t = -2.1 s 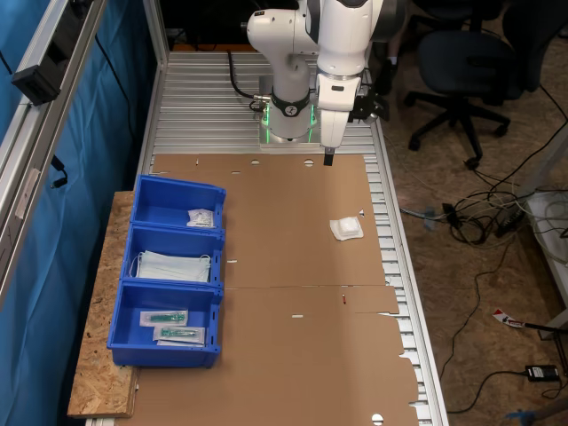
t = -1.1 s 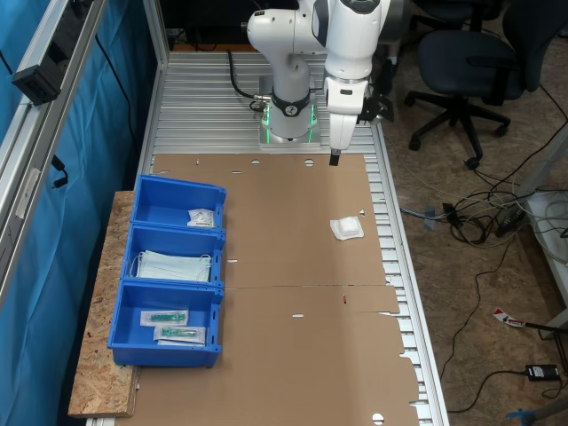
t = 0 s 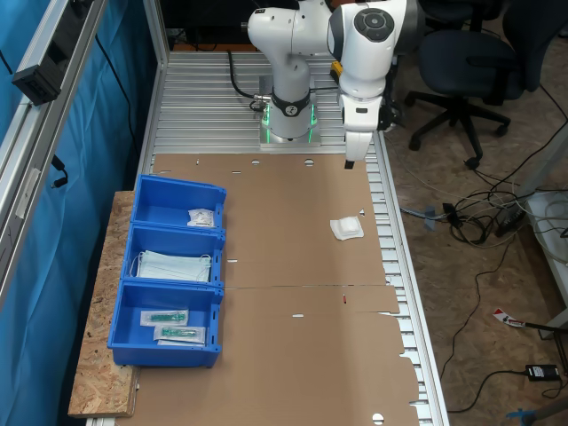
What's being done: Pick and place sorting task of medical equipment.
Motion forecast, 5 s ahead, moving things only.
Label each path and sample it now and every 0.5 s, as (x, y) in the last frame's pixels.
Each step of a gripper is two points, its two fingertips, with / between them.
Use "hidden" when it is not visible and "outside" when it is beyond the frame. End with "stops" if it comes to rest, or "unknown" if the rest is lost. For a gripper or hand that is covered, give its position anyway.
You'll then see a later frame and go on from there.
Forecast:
gripper: (349, 167)/(348, 142) (350, 178)/(349, 152) (347, 191)/(345, 166) (351, 205)/(349, 180) (354, 218)/(351, 194) (350, 227)/(347, 203) (347, 230)/(344, 207) (352, 231)/(347, 208) (357, 230)/(351, 207) (356, 233)/(351, 210) (356, 236)/(350, 213)

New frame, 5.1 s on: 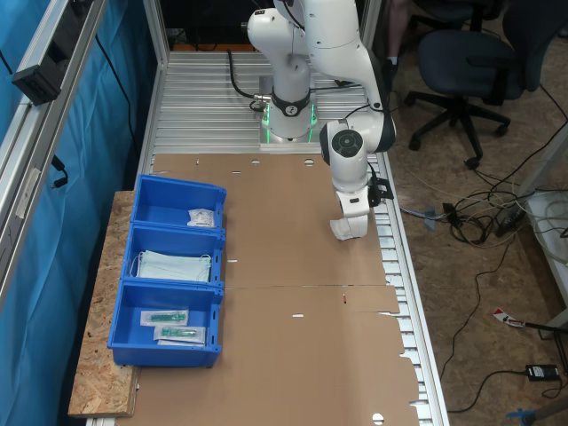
gripper: (357, 238)/(351, 215) (357, 240)/(352, 218) (357, 240)/(352, 218) (357, 241)/(352, 219) (357, 241)/(351, 219) (356, 241)/(351, 219) (356, 241)/(351, 219) (356, 241)/(351, 219) (354, 235)/(350, 221) (352, 230)/(351, 226) (343, 232)/(342, 228)

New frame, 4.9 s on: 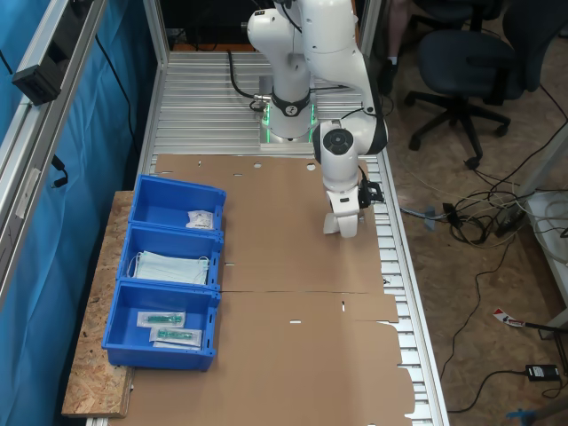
white gauze packet: (338, 224) (331, 222) (324, 219) (311, 210) (290, 197) (268, 184) (247, 173) (230, 174) (218, 177) (209, 179) (199, 181)
gripper: (345, 231)/(344, 227) (337, 231)/(336, 227) (332, 229)/(331, 226) (318, 221)/(318, 218) (296, 204)/(297, 201) (268, 189)/(270, 186) (245, 181)/(247, 177) (225, 181)/(227, 177) (214, 186)/(217, 182) (207, 188)/(210, 185) (195, 189)/(199, 186)

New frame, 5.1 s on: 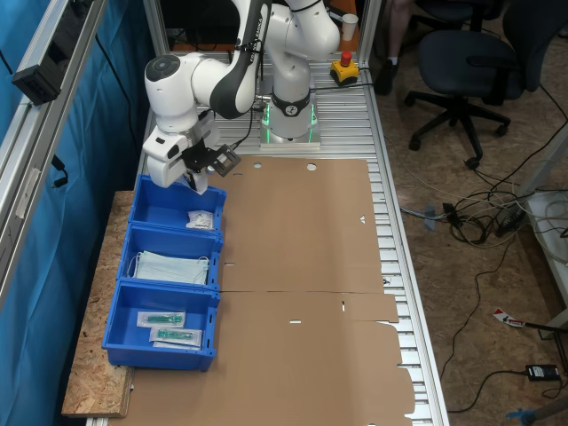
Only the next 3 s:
white gauze packet: (197, 181) (193, 182) (192, 183) (190, 188) (190, 210) (180, 214) (180, 214)
gripper: (194, 189)/(198, 186) (189, 190)/(193, 187) (188, 191)/(192, 188) (187, 191)/(191, 187) (184, 193)/(192, 185) (180, 197)/(198, 181) (211, 195)/(228, 174)

